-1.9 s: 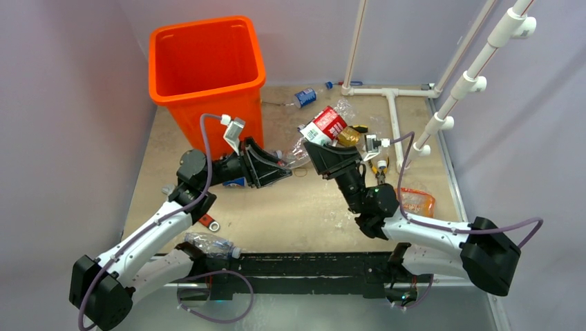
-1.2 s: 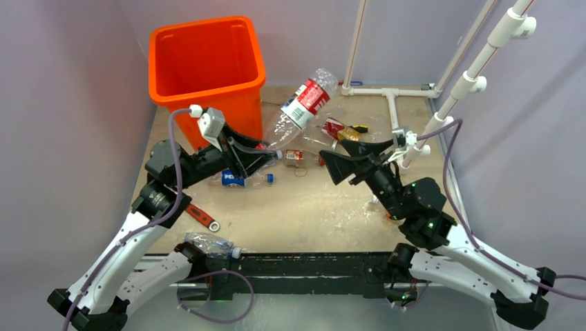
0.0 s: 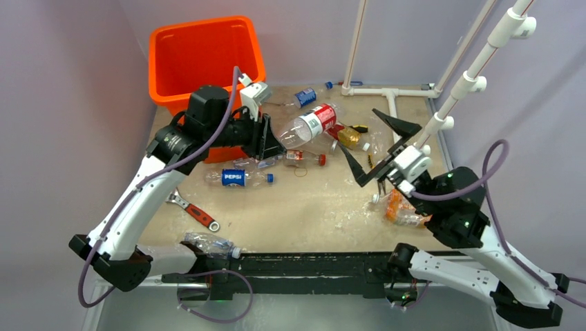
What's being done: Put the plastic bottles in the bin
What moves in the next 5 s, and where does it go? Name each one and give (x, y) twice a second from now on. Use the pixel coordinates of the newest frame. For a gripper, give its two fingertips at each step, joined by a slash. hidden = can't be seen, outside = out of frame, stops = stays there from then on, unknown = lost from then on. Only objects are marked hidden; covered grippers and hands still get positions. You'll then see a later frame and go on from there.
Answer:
large clear bottle with red and white label: (305, 127) (306, 127) (309, 133) (310, 137) (310, 140) (305, 152) (294, 170) (282, 187) (283, 187) (277, 153) (262, 122)
robot's left gripper: (280, 145)/(286, 150) (277, 144)/(284, 149) (278, 154)/(284, 158) (276, 160)/(281, 165) (270, 144)/(281, 162) (250, 111)/(264, 140) (278, 119)/(288, 150) (292, 132)/(296, 148) (295, 145)/(297, 153) (278, 121)/(283, 129) (206, 8)/(219, 10)
robot's right gripper: (337, 140)/(369, 108) (304, 167)/(322, 136) (296, 163)/(306, 143) (292, 143)/(301, 128) (298, 137)/(306, 127) (282, 164)/(293, 147) (275, 187)/(281, 174) (270, 188)/(276, 176) (271, 186)/(278, 175) (275, 188)/(289, 164) (316, 193)/(324, 160)

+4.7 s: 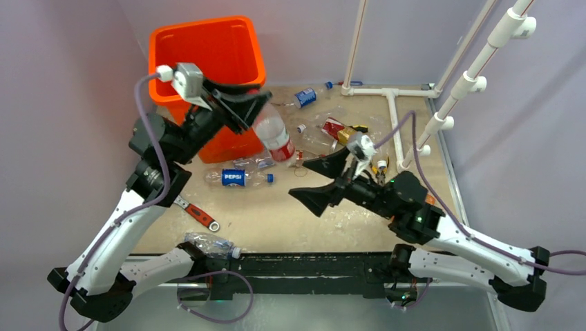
large clear bottle with red and white label: (273, 131) (255, 116) (238, 101) (223, 88) stops
robot's left gripper: (261, 84)/(269, 91) outside (182, 18)/(216, 12) (168, 34)/(206, 26) (265, 141)/(290, 152) (263, 161)/(286, 169) (261, 160)/(285, 167) (261, 160)/(285, 167) (263, 161)/(286, 168) stops
robot's right gripper: (290, 189)/(303, 162) (311, 193)/(320, 165) (300, 198)/(311, 182) (302, 185)/(323, 176) (317, 170)/(340, 170) (318, 159)/(337, 165) (314, 155)/(326, 170) (311, 150)/(318, 162) (314, 155)/(319, 162) (322, 160)/(335, 168) (308, 160)/(323, 176)

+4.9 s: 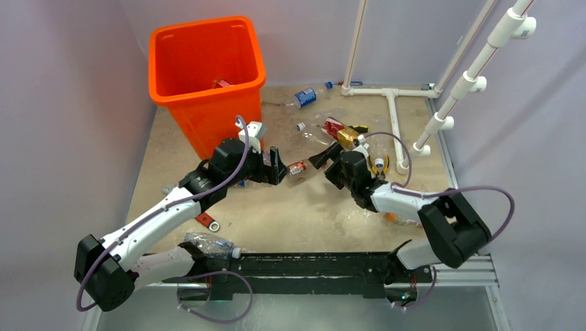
small clear bottle with red cap: (304, 168) (299, 166) (294, 164) (305, 168) (315, 193) (315, 203) (312, 197) (311, 188) (312, 176) (310, 169) (305, 171)
robot's left gripper: (265, 164)/(288, 170) (266, 163)/(289, 169) (267, 163)/(289, 170) (267, 163)/(289, 169) (265, 161)/(288, 168) (265, 161)/(287, 167) (265, 161)/(287, 167) (262, 154)/(285, 161) (268, 128)/(289, 142) (288, 137)/(299, 160) (298, 148)/(303, 159)
robot's right gripper: (311, 158)/(326, 172) (302, 154)/(314, 171) (296, 153)/(306, 165) (307, 163)/(317, 170) (304, 187)/(316, 184) (301, 206)/(324, 198) (306, 216)/(322, 210) (310, 188)/(324, 181) (307, 190)/(316, 177) (302, 185)/(311, 171) (298, 188)/(306, 174)

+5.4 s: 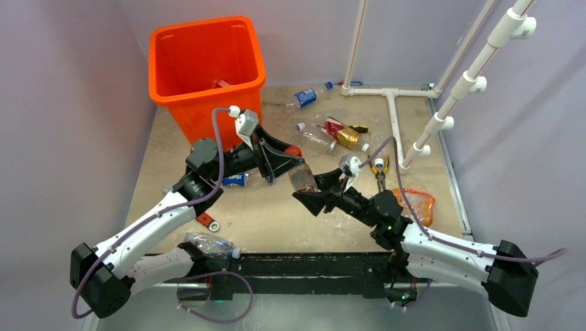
small clear bottle with red cap: (302, 173) (280, 127) (258, 81) hidden hidden hidden (235, 83) stops
robot's left gripper: (300, 150)/(304, 158) (295, 146)/(299, 154) (257, 85)/(267, 93) (216, 15)/(233, 13) (195, 38)/(215, 34) (196, 48)/(235, 45) (240, 130)/(268, 135) (244, 157)/(269, 162) stops
robot's right gripper: (294, 192)/(302, 178) (291, 190)/(304, 170) (324, 177)/(341, 161) (309, 180)/(331, 171) (319, 180)/(343, 176) (309, 191)/(330, 185) (312, 174)/(330, 172) (299, 159)/(316, 158) (270, 178)/(283, 176) (263, 177)/(276, 174) (262, 180)/(270, 177)

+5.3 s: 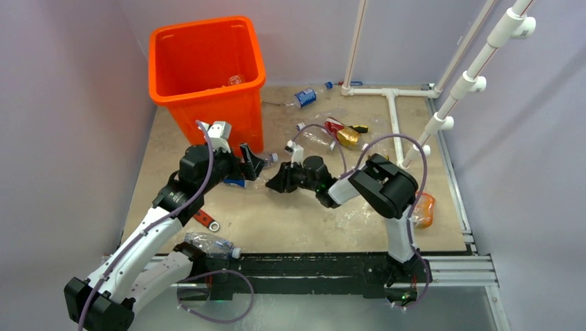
Pepsi bottle with blue cap: (240, 179) (262, 181) (285, 184) (295, 188) (295, 188) (290, 203) (289, 218) (289, 218) (288, 217) (290, 197) (293, 159)
robot's left gripper: (241, 158)/(265, 161) (243, 159)/(266, 162) (249, 165)/(272, 165) (270, 159)/(295, 162) (284, 167)/(302, 171) (286, 185)/(299, 188) (273, 179)/(297, 185) (277, 202)/(301, 214) (280, 219)/(294, 227) (286, 209)/(297, 215) (290, 165)/(300, 176)
robot's right gripper: (267, 183)/(272, 181) (294, 181)/(301, 177) (311, 199)/(319, 196) (313, 202)/(327, 199) (308, 218)/(321, 216) (309, 202)/(324, 205) (309, 185)/(325, 188) (327, 187)/(344, 189) (327, 191)/(344, 194) (323, 184)/(339, 181) (329, 163)/(341, 154)

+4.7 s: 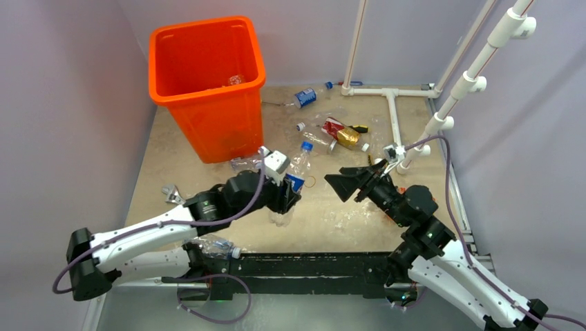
Pepsi bottle with blue cap: (291, 184) (291, 164) (289, 174) (290, 176) (289, 176) (288, 176) (288, 176) (287, 177) (288, 171) (293, 147) (287, 105)
robot's left gripper: (289, 188)/(299, 195) (292, 167)/(300, 179) (289, 175)/(296, 189) (290, 178)/(297, 191) (289, 179)/(296, 192) (288, 177)/(294, 190) (288, 177)/(294, 190) (287, 177)/(294, 190) (272, 161)/(292, 190) (241, 149)/(269, 170) (190, 145)/(221, 153)
robot's right gripper: (326, 174)/(340, 168) (326, 159)/(338, 147) (308, 151)/(321, 134) (300, 143)/(315, 125) (296, 144)/(307, 129) (289, 152)/(301, 134) (289, 159)/(296, 142) (294, 148)/(296, 142) (297, 147)/(299, 140) (331, 127)/(336, 119) (312, 86)/(319, 78)

